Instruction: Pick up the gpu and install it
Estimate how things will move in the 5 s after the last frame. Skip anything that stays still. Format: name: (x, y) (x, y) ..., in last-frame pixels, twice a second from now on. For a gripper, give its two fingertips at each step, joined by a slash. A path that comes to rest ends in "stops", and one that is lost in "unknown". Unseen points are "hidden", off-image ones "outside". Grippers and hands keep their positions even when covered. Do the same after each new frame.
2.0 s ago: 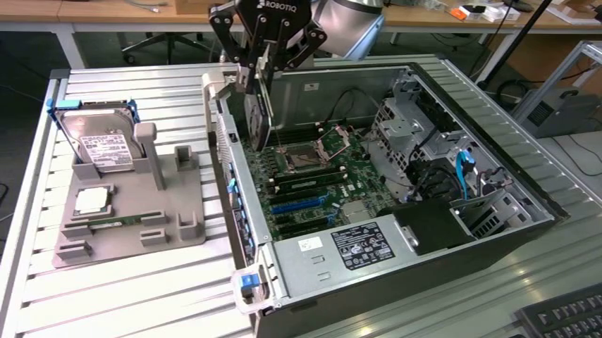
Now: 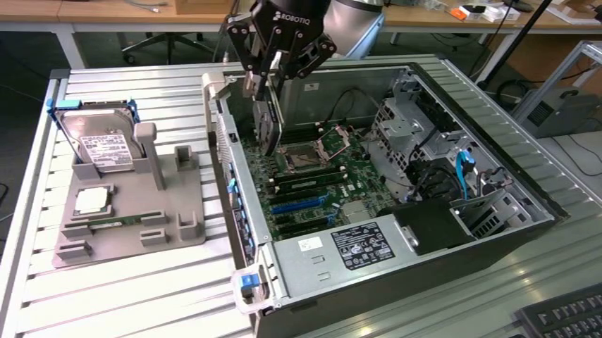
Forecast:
graphics card with black cooler: (265, 112) (273, 113) (280, 114) (286, 115) (289, 115) (291, 115) (297, 117) (303, 118) (310, 119) (315, 120) (319, 121)
black Robotiq gripper: (262, 100)/(275, 100) (268, 101)/(281, 101) (274, 102)/(287, 102) (280, 103)/(293, 102) (282, 104)/(295, 103) (284, 104)/(297, 103) (291, 105)/(304, 104) (297, 106)/(310, 105) (304, 108)/(316, 107) (309, 109)/(322, 108) (314, 110)/(326, 109)

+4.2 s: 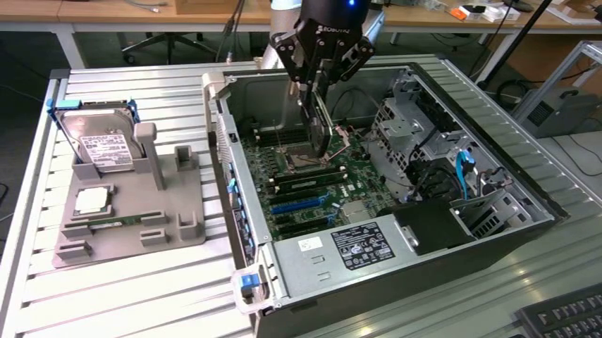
graphics card with black cooler: (312, 119) (317, 120) (321, 121) (326, 123) (330, 124) (332, 125) (333, 126) (335, 128) stops
black Robotiq gripper: (307, 108)/(319, 107) (311, 109)/(323, 108) (316, 111)/(328, 109) (320, 112)/(332, 110) (323, 113)/(335, 112) (325, 115)/(337, 113) (327, 117)/(339, 115) (328, 118)/(341, 117) (329, 119)/(341, 117) stops

